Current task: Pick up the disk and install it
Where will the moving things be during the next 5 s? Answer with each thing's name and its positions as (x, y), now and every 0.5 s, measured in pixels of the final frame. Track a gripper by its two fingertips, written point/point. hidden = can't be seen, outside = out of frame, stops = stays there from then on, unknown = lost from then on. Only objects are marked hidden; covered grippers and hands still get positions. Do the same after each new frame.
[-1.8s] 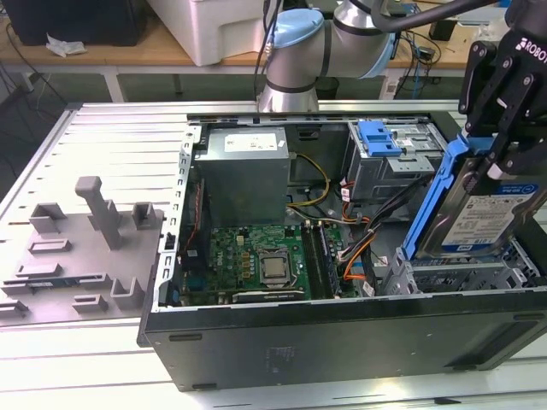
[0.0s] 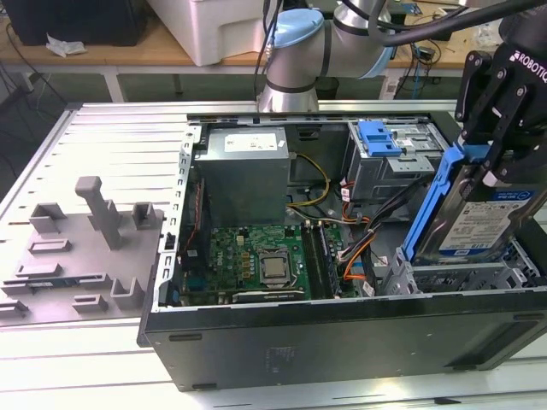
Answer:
hard disk in blue caddy: (477, 208) (477, 208) (476, 209) (475, 210) (475, 210) (475, 211) (478, 207) (480, 202) (482, 199) stops
gripper: (461, 175)/(474, 195) (460, 176)/(473, 196) (459, 177)/(472, 198) (459, 179)/(472, 199) (458, 180)/(471, 200) (459, 178)/(472, 199) (461, 174)/(474, 194) (464, 168)/(478, 188) (466, 164)/(479, 184) stops

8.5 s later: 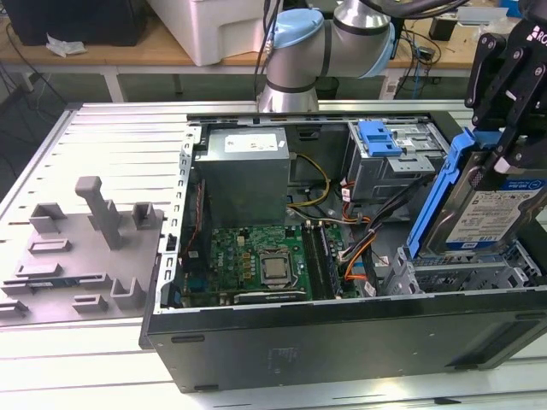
hard disk in blue caddy: (486, 197) (486, 198) (486, 198) (485, 198) (485, 198) (484, 199) (483, 201) (482, 203) (480, 205) stops
gripper: (469, 164)/(484, 184) (469, 163)/(483, 184) (469, 163)/(483, 183) (469, 163)/(483, 183) (468, 164)/(482, 184) (467, 165)/(481, 186) (466, 168)/(480, 188) (465, 169)/(479, 190) (464, 171)/(477, 192) (463, 173)/(476, 194) (462, 176)/(475, 196)

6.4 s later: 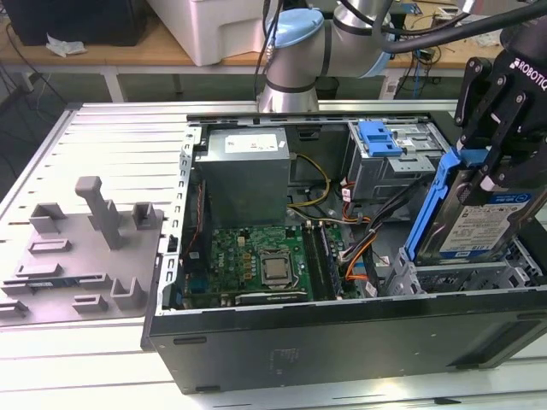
hard disk in blue caddy: (476, 210) (477, 208) (478, 205) (478, 204) (479, 202) (479, 201) (482, 197) (484, 193) (487, 189) stops
gripper: (459, 180)/(471, 200) (459, 176)/(472, 196) (460, 173)/(473, 193) (460, 171)/(473, 191) (460, 170)/(473, 190) (461, 167)/(473, 188) (463, 164)/(476, 184) (466, 157)/(479, 177) (469, 151)/(483, 171) stops

